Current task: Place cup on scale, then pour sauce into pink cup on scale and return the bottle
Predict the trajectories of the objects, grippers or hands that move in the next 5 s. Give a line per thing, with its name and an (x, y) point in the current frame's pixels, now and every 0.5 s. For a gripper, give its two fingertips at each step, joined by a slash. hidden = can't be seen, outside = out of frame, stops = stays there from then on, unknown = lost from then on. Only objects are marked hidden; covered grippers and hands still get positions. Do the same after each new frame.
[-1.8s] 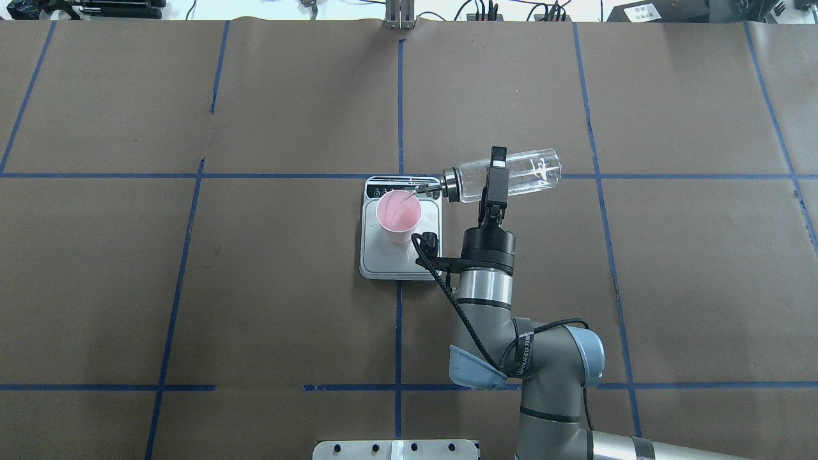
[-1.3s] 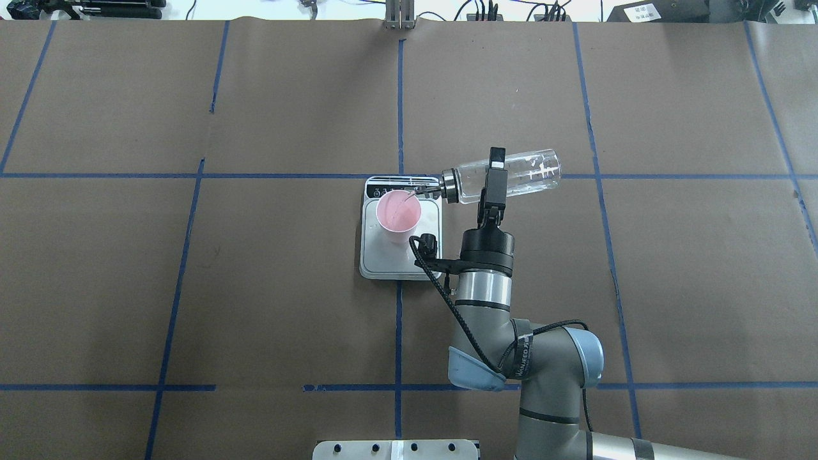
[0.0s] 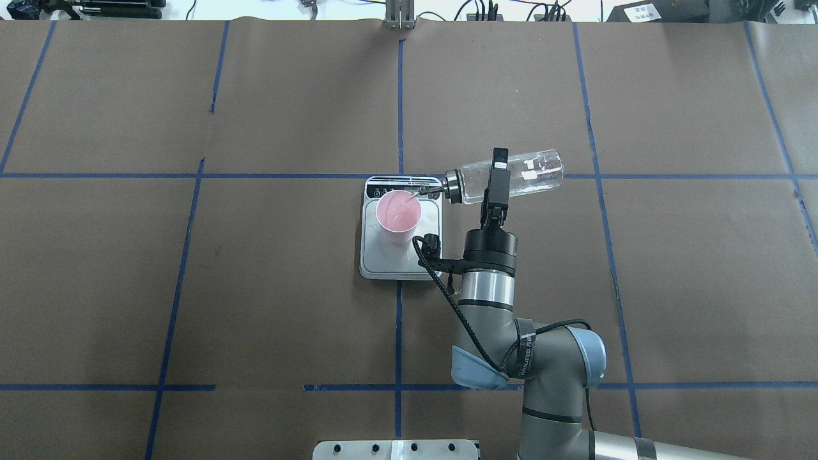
clear glass bottle with metal spout: (505, 176) (506, 176) (505, 177) (504, 177) (503, 177) (500, 177) (496, 176) (495, 173) (511, 163) (542, 147) (576, 139)
robot's right gripper: (496, 166)/(500, 149) (498, 166)/(502, 149) (497, 166)/(502, 149) (495, 166)/(501, 149) (493, 166)/(501, 149) (490, 165)/(499, 149) (484, 165)/(501, 148) (478, 163)/(507, 147) (497, 154)/(532, 138) (517, 136)/(556, 123) (553, 124)/(594, 118)

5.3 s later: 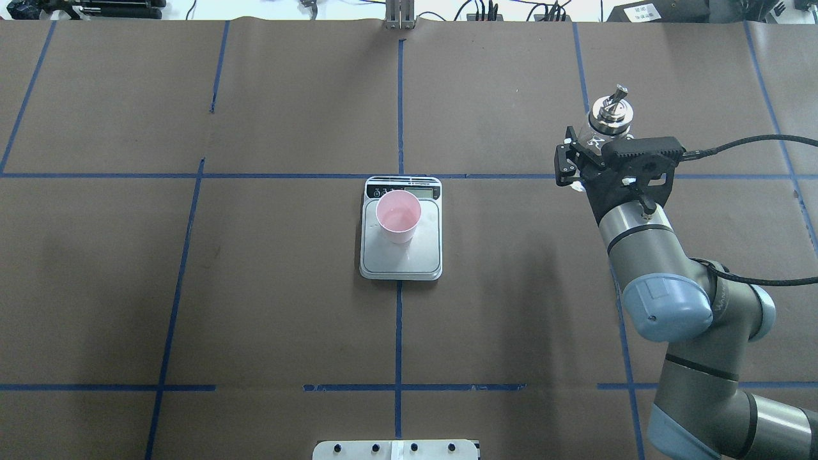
clear glass bottle with metal spout: (599, 142) (620, 154) (628, 168) (629, 175) (627, 177) (627, 179) (625, 181) (620, 187) stops
robot's right gripper: (571, 131)/(611, 128) (593, 143)/(632, 142) (601, 155)/(637, 156) (605, 163)/(640, 163) (603, 166)/(638, 166) (603, 168)/(637, 168) (602, 170)/(636, 170) (600, 173)/(639, 173) (596, 175)/(645, 175) (592, 180)/(641, 179) (601, 205)/(651, 202)

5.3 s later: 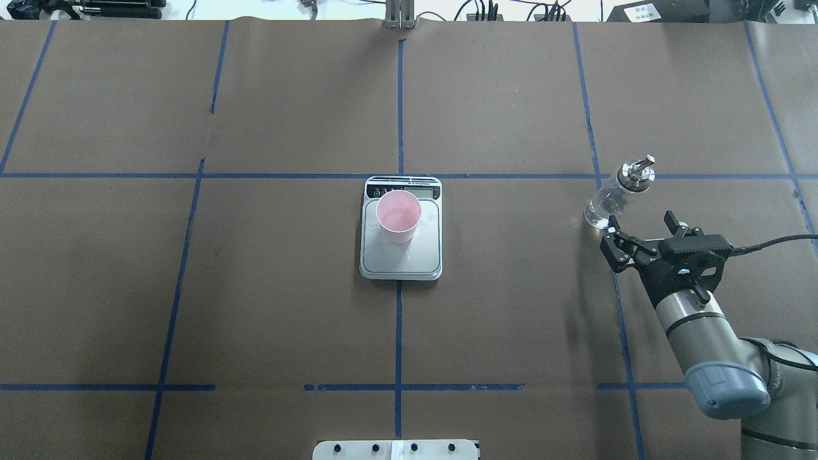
robot's right gripper: (611, 217)/(663, 213) (645, 232)/(701, 225) (669, 213)/(731, 206) (734, 166)/(804, 156) outside outside outside outside outside outside outside

